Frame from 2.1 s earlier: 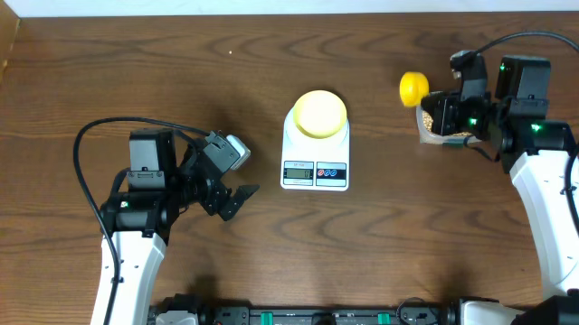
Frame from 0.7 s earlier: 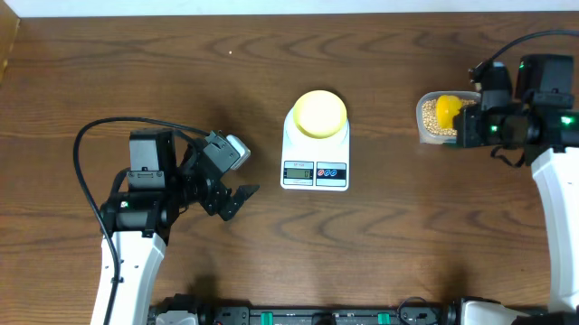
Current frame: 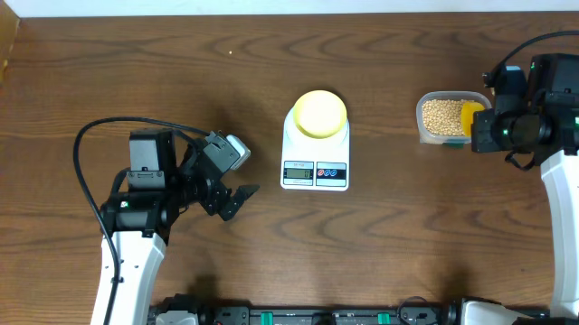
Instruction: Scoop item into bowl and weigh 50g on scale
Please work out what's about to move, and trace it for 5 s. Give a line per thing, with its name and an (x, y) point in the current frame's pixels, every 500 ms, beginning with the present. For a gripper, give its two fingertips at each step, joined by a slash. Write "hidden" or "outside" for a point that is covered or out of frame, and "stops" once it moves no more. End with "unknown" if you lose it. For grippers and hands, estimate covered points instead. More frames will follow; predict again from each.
yellow measuring scoop: (473, 118) (475, 118) (476, 117) (479, 111) (482, 109) (481, 110) (478, 111) (472, 112) (465, 113) stops
robot's right gripper: (477, 127)/(477, 127) (479, 127)/(479, 127) (480, 125)/(480, 125) (483, 117)/(483, 117) (486, 114)/(486, 114) (481, 108)/(481, 108) (479, 110)/(479, 110) (469, 115)/(469, 115) (459, 117)/(459, 117) stops

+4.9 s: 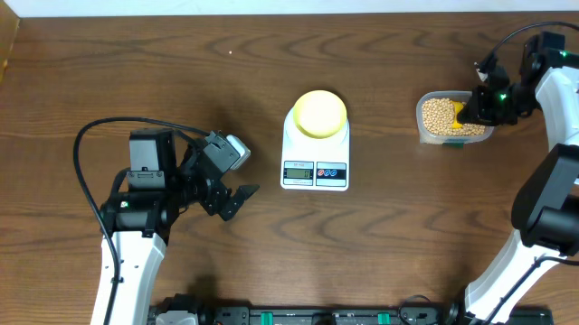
yellow measuring scoop: (463, 115) (464, 114) (466, 113) (472, 110) (476, 106) (468, 97) (460, 88) (416, 83) (360, 95) (336, 106) (325, 103)
robot's right gripper: (459, 117)/(459, 117) (464, 118)/(464, 118) (478, 116)/(478, 116) (488, 118)/(488, 118) (498, 119)/(498, 119) (500, 113)/(500, 113) (476, 99)/(476, 99) (430, 91)/(430, 91) (373, 98)/(373, 98) (351, 105)/(351, 105) (337, 102)/(337, 102)

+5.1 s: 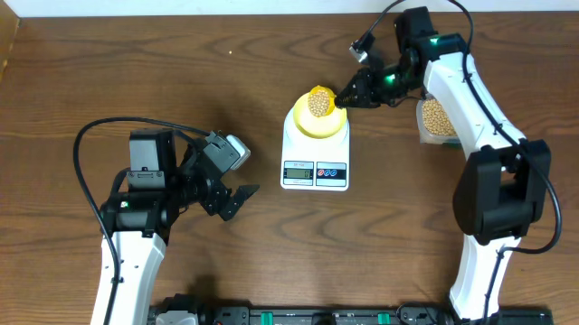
yellow measuring scoop: (324, 101) (331, 101) (330, 100) (327, 93) (326, 88) (360, 70) (464, 70) (477, 91) (468, 99) (459, 106) (460, 109)
robot's right gripper: (337, 102)/(337, 102) (341, 98)/(341, 98) (337, 103)/(337, 103) (342, 94)/(342, 94) (336, 95)/(336, 95) (379, 75)/(379, 75) (471, 75)/(471, 75) (481, 92)/(481, 92) (474, 98)/(474, 98) (464, 105)/(464, 105) (464, 107)/(464, 107)

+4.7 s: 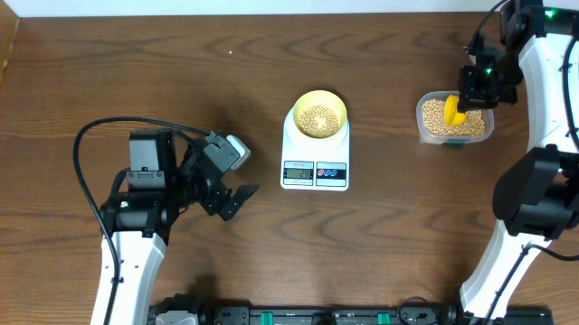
yellow measuring scoop: (455, 109) (463, 108) (463, 107) (458, 109) (455, 114) (454, 114) (462, 111) (465, 109) (466, 108) (451, 97) (419, 84)
robot's right gripper: (461, 108)/(461, 108) (467, 107)/(467, 107) (467, 102)/(467, 102) (460, 107)/(460, 107) (448, 118)/(448, 118) (459, 116)/(459, 116) (473, 114)/(473, 114) (472, 114)/(472, 114) (479, 115)/(479, 115) (473, 104)/(473, 104) (435, 90)/(435, 90)

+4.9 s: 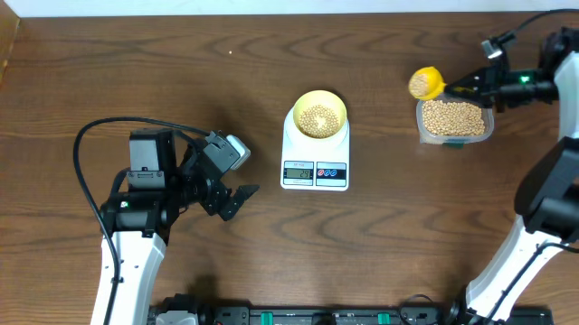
yellow measuring scoop: (430, 84) (375, 83) (335, 86) (332, 91) (327, 100) (332, 98) (323, 99) stops
robot's right gripper: (444, 91)/(444, 91) (391, 85)/(391, 85) (343, 93)/(343, 93) (346, 93)/(346, 93) (337, 102)/(337, 102) (341, 102)/(341, 102) (333, 103)/(333, 103) (333, 102)/(333, 102) stops

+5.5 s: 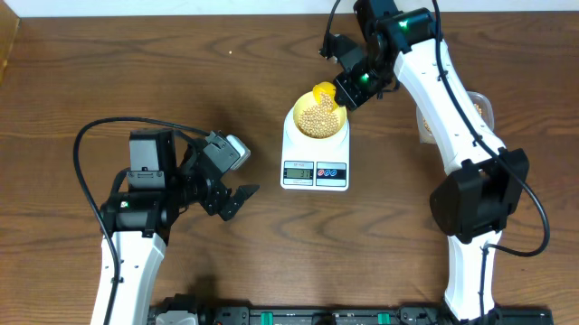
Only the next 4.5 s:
yellow measuring scoop: (327, 96) (325, 96) (324, 95) (323, 94) (323, 93) (322, 91) (323, 90) (326, 88) (320, 91) (334, 65)
robot's right gripper: (339, 100)/(339, 100) (339, 101)/(339, 101) (338, 100)/(338, 100) (337, 99)/(337, 99) (336, 96)/(336, 96) (337, 96)/(337, 96) (337, 93)/(337, 93) (340, 93)/(340, 93) (334, 96)/(334, 96) (348, 71)/(348, 71)

